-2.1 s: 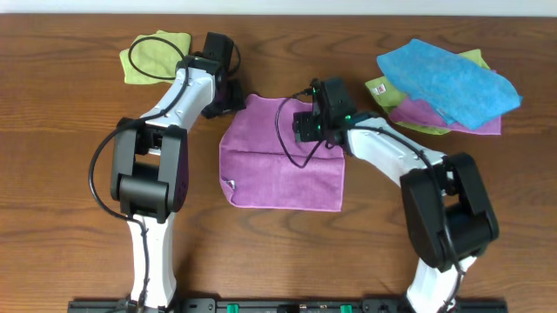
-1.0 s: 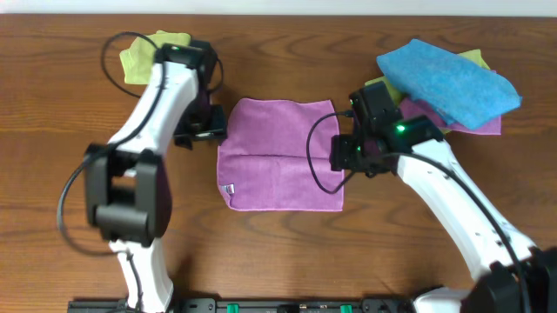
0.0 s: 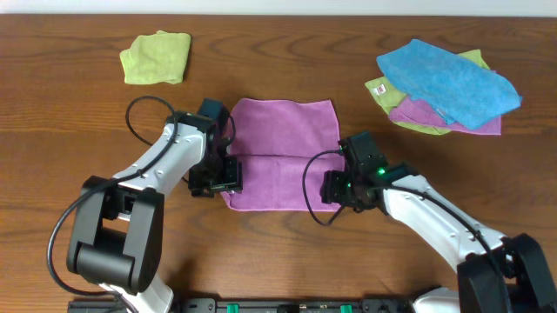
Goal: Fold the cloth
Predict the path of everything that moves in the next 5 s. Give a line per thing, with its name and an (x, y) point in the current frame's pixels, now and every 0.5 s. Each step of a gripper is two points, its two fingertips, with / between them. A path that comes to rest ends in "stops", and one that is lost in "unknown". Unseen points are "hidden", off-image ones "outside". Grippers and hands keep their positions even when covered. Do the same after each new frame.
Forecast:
purple cloth with white tag: (282, 155) (284, 155) (284, 155) (284, 155) (285, 153) (285, 152) (284, 141) (283, 126) (284, 110) (288, 97) (328, 122)
robot's left gripper: (215, 195)/(240, 192) (215, 205)/(235, 200) (216, 201)/(230, 196) (221, 198)/(227, 196) (224, 197)/(225, 197) (229, 183)/(230, 183) (229, 155)/(230, 154) (219, 114)/(220, 114) (214, 90)/(215, 90) (196, 76)/(197, 75) (209, 88)/(210, 88)
robot's right gripper: (321, 191)/(345, 196) (325, 193)/(348, 197) (325, 196)/(349, 200) (328, 196)/(338, 198) (331, 198)/(331, 198) (325, 187)/(325, 187) (324, 169)/(324, 169) (332, 127)/(332, 127) (338, 91)/(338, 91) (349, 82)/(349, 82) (325, 89)/(325, 89)

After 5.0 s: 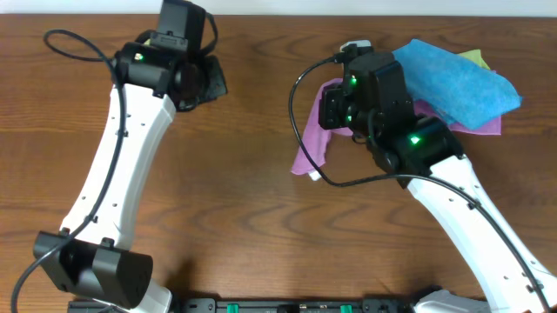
purple cloth with white tag: (328, 122) (301, 79) (305, 117) (305, 117) (307, 121) (309, 127) (315, 132) (325, 138) (334, 140) stops
robot's left gripper: (209, 88)/(210, 88) (221, 94)/(223, 94) (220, 113)/(221, 113) (272, 138)/(273, 138) (273, 135)/(274, 135) (240, 125)/(241, 124) (236, 128)/(237, 128) (236, 128)/(237, 128) (236, 129)/(237, 128) (219, 124)/(220, 123) (216, 123)/(218, 122)
robot's right gripper: (325, 89)/(325, 89) (318, 44)/(318, 44) (312, 122)/(312, 122) (318, 114)/(318, 114) (339, 103)/(339, 103) (334, 126)/(334, 126) (363, 162)/(363, 162) (373, 149)/(416, 164) (301, 158)/(335, 170) (306, 174)/(336, 189) (310, 163)/(339, 180)

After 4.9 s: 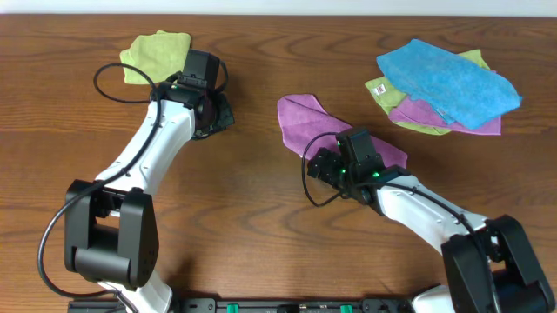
purple cloth with white tag: (336, 140) (335, 138) (328, 133) (326, 128) (326, 132) (330, 133) stops
robot's left gripper: (216, 123)/(218, 122) (216, 123)/(218, 122) (217, 124)/(219, 123) (229, 126)/(233, 125) (240, 124)/(241, 123) (280, 141)/(282, 140) (284, 140)/(290, 137) (278, 133)/(288, 128) (280, 129)/(290, 125) (285, 131)/(296, 127) (292, 129)/(292, 129)
robot's right gripper: (310, 163)/(338, 180) (334, 164)/(337, 166) (322, 137)/(322, 137) (323, 104)/(334, 112) (316, 119)/(350, 137) (334, 157)/(370, 177) (352, 144)/(386, 168) (363, 138)/(399, 158) (362, 134)/(399, 150) (374, 132)/(411, 149) (371, 133)/(407, 149)

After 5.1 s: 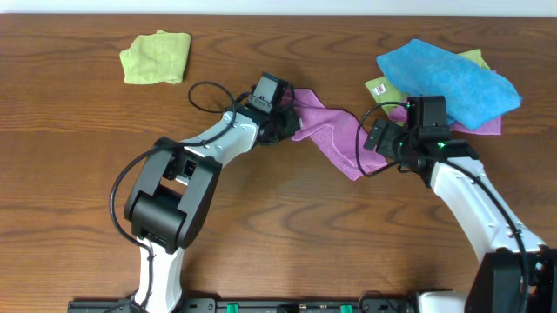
purple cloth with white tag: (332, 133) (329, 132) (324, 129) (321, 125) (318, 119) (315, 116) (314, 114) stops
robot's left gripper: (293, 128)/(294, 127) (276, 109)/(277, 109) (276, 92)/(276, 91) (282, 87)/(283, 86) (284, 76)/(285, 76) (285, 75)/(285, 75) (280, 73)/(281, 73) (279, 69)/(279, 69) stops
robot's right gripper: (371, 133)/(407, 149) (371, 143)/(409, 158) (355, 154)/(390, 171) (338, 149)/(363, 162) (316, 160)/(342, 172) (315, 150)/(342, 163) (311, 138)/(334, 152) (308, 134)/(329, 150) (312, 133)/(337, 151) (308, 123)/(330, 143) (318, 129)/(342, 152)

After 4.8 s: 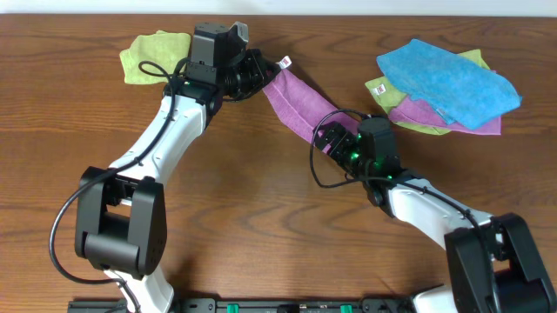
purple cloth with white tag: (312, 111) (311, 109) (311, 109) (313, 110) (314, 110) (308, 108) (310, 108) (312, 107) (316, 106) (319, 107) (315, 96)
robot's left gripper: (278, 68)/(279, 68) (278, 68)/(279, 68) (278, 68)/(279, 68) (278, 68)/(279, 68) (279, 68)/(280, 68) (279, 68)/(279, 67) (278, 67)/(279, 67) (278, 67)/(278, 67) (276, 66)/(276, 66) (274, 67)/(275, 67) (267, 47)/(268, 47)
robot's right gripper: (316, 129)/(339, 151) (318, 123)/(337, 142) (324, 128)/(335, 138) (333, 125)/(343, 137) (344, 112)/(349, 123) (315, 126)/(322, 139) (324, 119)/(330, 132) (330, 121)/(334, 131) (351, 123)/(352, 125) (353, 105)/(353, 105) (326, 68)/(326, 68)

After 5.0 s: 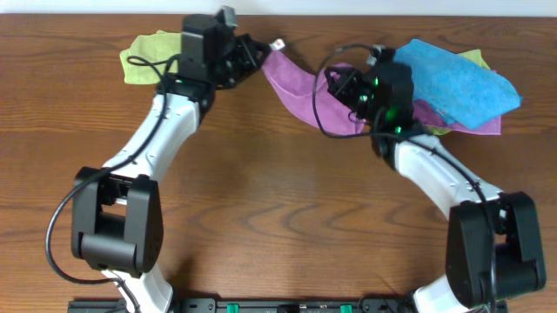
purple cloth with white tag: (315, 96) (291, 67) (277, 85) (274, 69) (273, 85) (273, 110) (275, 127) (276, 140) (278, 150) (280, 151) (285, 155)
robot's left gripper: (267, 47)/(268, 47) (224, 30)/(225, 29) (221, 66)/(221, 65) (210, 35)/(211, 34) (223, 48)/(223, 48) (226, 94)/(226, 94) (215, 136)/(215, 136) (220, 165)/(221, 165) (224, 188)/(224, 188) stops
robot's right gripper: (326, 68)/(326, 68) (322, 36)/(322, 36) (314, 82)/(314, 82) (313, 50)/(313, 50) (309, 66)/(309, 66) (307, 112)/(307, 112) (316, 150)/(316, 150) (305, 171)/(305, 171) (310, 185)/(310, 185) (318, 198)/(318, 198) (322, 204)/(325, 204)

